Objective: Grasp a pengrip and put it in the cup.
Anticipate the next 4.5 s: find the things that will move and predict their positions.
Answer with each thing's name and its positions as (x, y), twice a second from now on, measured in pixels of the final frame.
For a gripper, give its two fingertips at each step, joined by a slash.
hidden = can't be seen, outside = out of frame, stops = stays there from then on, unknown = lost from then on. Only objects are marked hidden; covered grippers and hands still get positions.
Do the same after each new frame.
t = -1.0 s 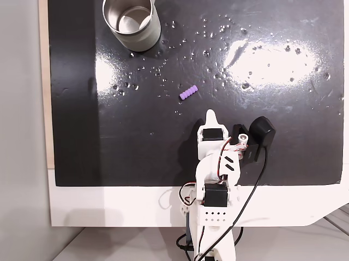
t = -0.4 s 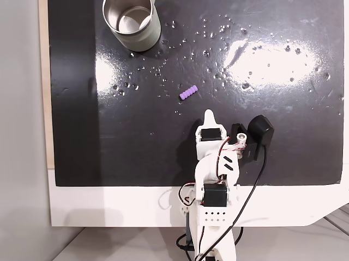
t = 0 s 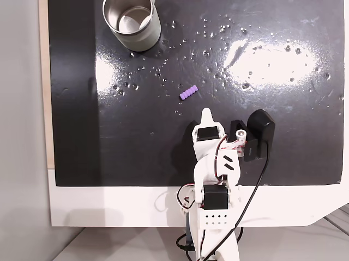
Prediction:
gripper: (211, 114)/(211, 114) (210, 95)/(209, 93) (202, 94)/(199, 82) (192, 97)/(189, 85) (189, 96)/(189, 95) (179, 63)/(179, 63) (161, 34)/(161, 33) (150, 7)/(150, 6) outside (132, 9)/outside

